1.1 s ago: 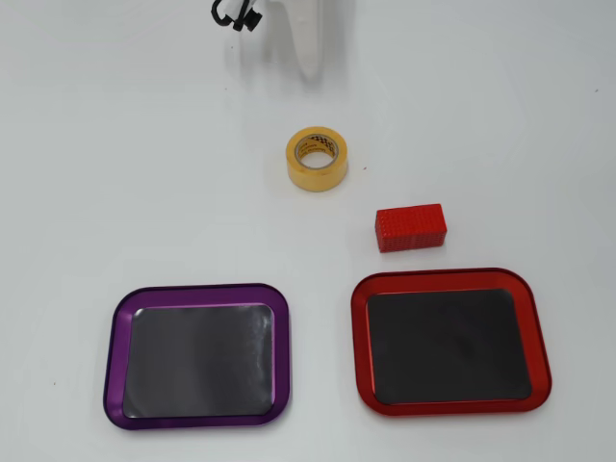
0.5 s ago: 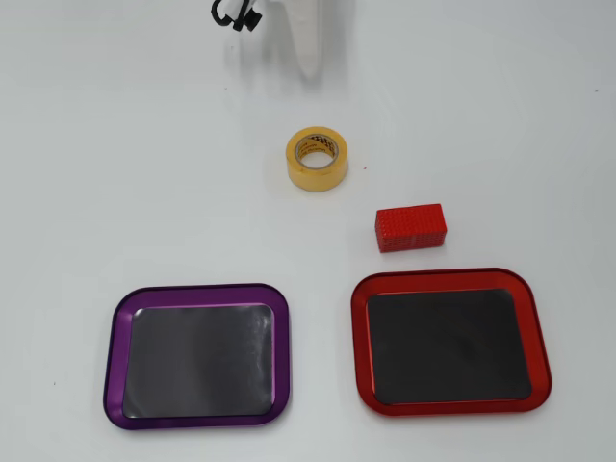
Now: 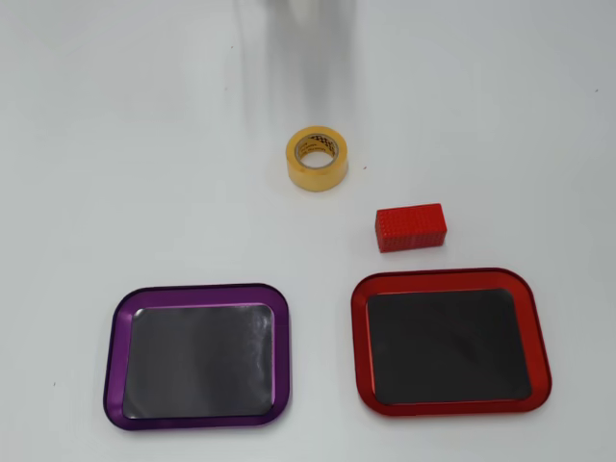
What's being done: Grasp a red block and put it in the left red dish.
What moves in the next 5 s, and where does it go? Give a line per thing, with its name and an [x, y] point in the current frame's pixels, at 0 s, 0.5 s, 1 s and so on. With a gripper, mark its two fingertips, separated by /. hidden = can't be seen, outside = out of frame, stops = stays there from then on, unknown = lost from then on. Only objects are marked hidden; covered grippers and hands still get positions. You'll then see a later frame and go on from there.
red block: [411, 228] [411, 228] [411, 228] [411, 228] [411, 228] [411, 228] [411, 228] [439, 205] [468, 182] [482, 279] [466, 314]
white robot gripper: outside outside [441, 207]/[433, 183] [434, 247]/[424, 209] [432, 254]/[422, 210] [409, 255]/[404, 211] [414, 262]/[408, 218] [447, 235]/[431, 196] [480, 209]/[453, 174] [497, 305]/[463, 269] [477, 342]/[444, 301]

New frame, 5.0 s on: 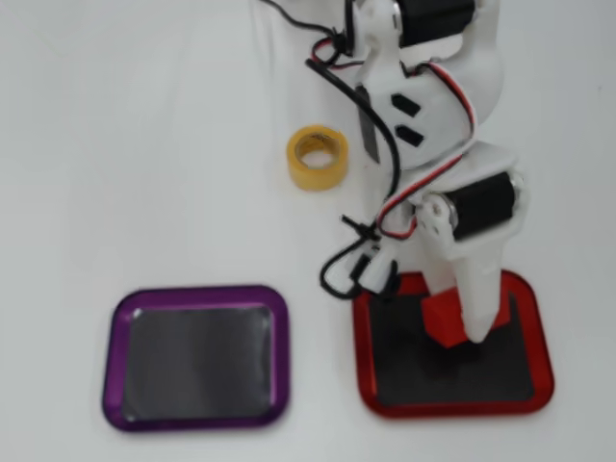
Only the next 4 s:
red block: [466, 314] [467, 352] stops
white robot gripper: [477, 342]/[444, 301] [478, 329]/[441, 294] [503, 177]/[444, 147] [408, 16]/[344, 27] outside [316, 91]/[314, 77] [317, 85]/[314, 73] [318, 78]/[315, 68] [319, 73]/[316, 65]

